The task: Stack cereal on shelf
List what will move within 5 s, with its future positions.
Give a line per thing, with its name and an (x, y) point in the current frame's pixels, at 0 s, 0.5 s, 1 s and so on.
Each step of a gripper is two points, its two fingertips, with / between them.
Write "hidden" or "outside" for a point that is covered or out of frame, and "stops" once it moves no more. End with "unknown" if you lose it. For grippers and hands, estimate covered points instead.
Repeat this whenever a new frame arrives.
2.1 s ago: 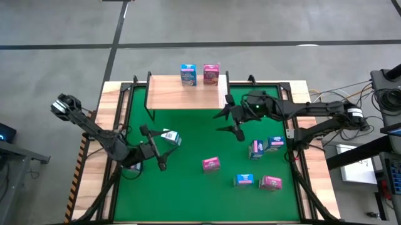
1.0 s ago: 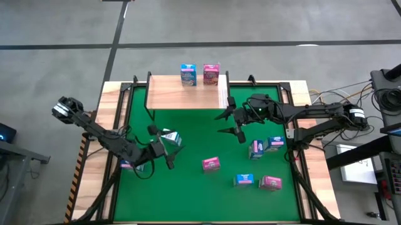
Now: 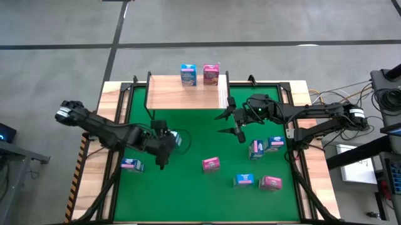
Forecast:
light blue cereal box: (171, 137) (171, 137) (171, 137) (171, 137) (171, 137) (172, 137) (183, 137) (195, 135) (193, 130) (187, 128) (187, 125)
robot's left gripper: (172, 134)/(173, 147) (171, 129)/(171, 141) (171, 129)/(171, 140) (172, 130)/(172, 140) (173, 131)/(173, 139) (174, 132)/(174, 139) (180, 130)/(180, 138) (188, 128)/(188, 136) (180, 125)/(181, 134) (176, 122)/(177, 130) (175, 117)/(177, 125)
robot's right gripper: (217, 131)/(214, 120) (217, 131)/(214, 120) (217, 131)/(214, 121) (217, 131)/(214, 121) (217, 131)/(214, 121) (217, 131)/(214, 121) (217, 131)/(214, 121) (217, 131)/(214, 121) (216, 129)/(213, 118) (212, 128)/(210, 116) (208, 126)/(208, 114)

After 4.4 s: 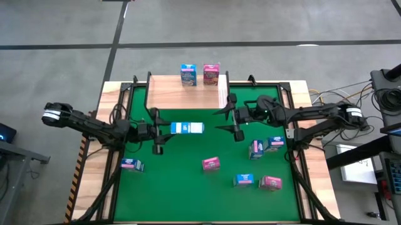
light blue cereal box: (187, 128) (187, 125) (186, 123) (189, 121) (195, 122) (202, 122) (203, 122) (203, 122) (203, 122) (203, 114) (192, 104)
robot's left gripper: (176, 124)/(177, 132) (175, 118)/(177, 125) (174, 118)/(176, 126) (175, 119)/(176, 127) (175, 118)/(177, 128) (174, 114)/(178, 126) (174, 114)/(178, 126) (174, 114)/(178, 126) (174, 114)/(178, 126) (172, 112)/(176, 124) (171, 111)/(175, 123)
robot's right gripper: (214, 126)/(212, 115) (209, 125)/(209, 114) (203, 127)/(203, 115) (197, 127)/(197, 115) (197, 125)/(197, 116) (198, 124)/(197, 117) (198, 124)/(198, 118) (198, 124)/(198, 118) (198, 123)/(198, 117) (197, 114)/(198, 108) (187, 102)/(188, 96)

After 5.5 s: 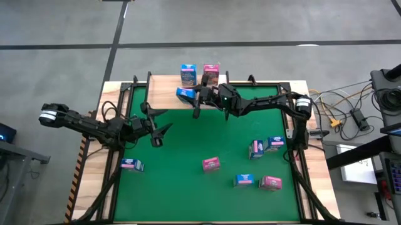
robot's right gripper: (181, 93)/(182, 88) (183, 87)/(185, 82) (182, 90)/(185, 83) (182, 92)/(186, 83) (182, 91)/(186, 82) (183, 89)/(187, 80) (187, 88)/(190, 78) (194, 97)/(196, 87) (196, 105)/(197, 100) (200, 107)/(200, 106) (206, 106)/(207, 105)

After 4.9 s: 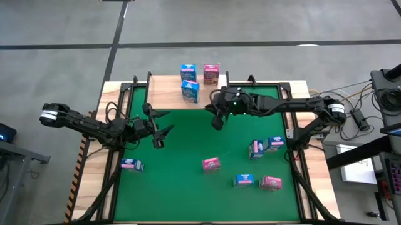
robot's right gripper: (205, 108)/(205, 107) (206, 97)/(206, 96) (202, 90)/(202, 90) (201, 87)/(201, 86) (200, 85)/(200, 84) (200, 85)/(200, 84) (199, 94)/(199, 93) (195, 107)/(195, 106) (187, 110)/(187, 109) (190, 97)/(190, 96) (192, 95)/(192, 94)

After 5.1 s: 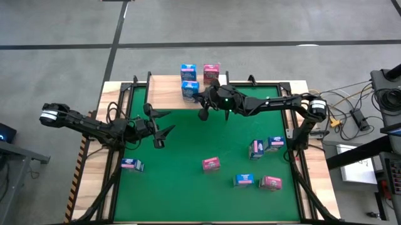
robot's left gripper: (171, 112)/(175, 124) (172, 113)/(175, 125) (172, 113)/(175, 125) (173, 114)/(177, 125) (189, 113)/(191, 116) (192, 105)/(192, 105) (190, 99)/(190, 99) (188, 98)/(188, 98) (189, 99)/(189, 99) (187, 112)/(187, 112) (185, 131)/(185, 131)
robot's right gripper: (192, 95)/(193, 95) (193, 100)/(193, 100) (195, 96)/(195, 95) (198, 101)/(198, 100) (204, 100)/(205, 99) (204, 99)/(205, 98) (202, 93)/(202, 92) (199, 90)/(199, 89) (198, 88)/(198, 88) (200, 97)/(200, 96) (204, 112)/(204, 111)

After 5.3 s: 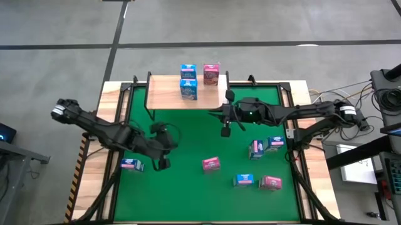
dark blue cereal box: (132, 166) hidden hidden hidden (132, 166) (135, 166) (151, 157) (163, 123) (163, 93) (160, 78) (161, 77)
robot's left gripper: (177, 146)/(177, 146) (152, 158)/(153, 161) (136, 155)/(138, 167) (131, 155)/(132, 168) (131, 158)/(132, 170) (132, 163)/(133, 170) (149, 159)/(150, 165) (161, 119)/(162, 127) (154, 85)/(155, 92) (155, 75)/(156, 81) (159, 75)/(159, 81)
robot's right gripper: (208, 113)/(208, 112) (209, 112)/(209, 111) (209, 112)/(209, 111) (209, 112)/(209, 111) (210, 110)/(211, 109) (211, 110)/(211, 110) (213, 112)/(213, 111) (213, 112)/(213, 111) (213, 115)/(213, 114) (214, 117)/(214, 116) (215, 118)/(215, 117)

